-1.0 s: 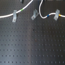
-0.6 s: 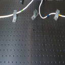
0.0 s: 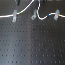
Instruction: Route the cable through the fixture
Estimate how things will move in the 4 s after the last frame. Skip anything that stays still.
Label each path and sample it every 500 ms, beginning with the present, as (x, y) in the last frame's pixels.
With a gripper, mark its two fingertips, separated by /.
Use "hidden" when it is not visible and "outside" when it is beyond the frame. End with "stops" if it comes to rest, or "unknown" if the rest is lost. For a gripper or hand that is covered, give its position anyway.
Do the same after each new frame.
white cable with colored bands: (39, 5) (36, 5) (35, 6) (33, 7) (33, 8) (34, 8) (35, 8) (35, 7) (36, 7)
robot gripper: (39, 2)/(40, 2) (36, 5)/(37, 5) (34, 6)/(35, 6) (32, 7)/(34, 7) (33, 9)/(34, 9) (33, 10)/(35, 10) (34, 10)/(35, 10) (35, 10)/(36, 10) (35, 10)/(37, 10)

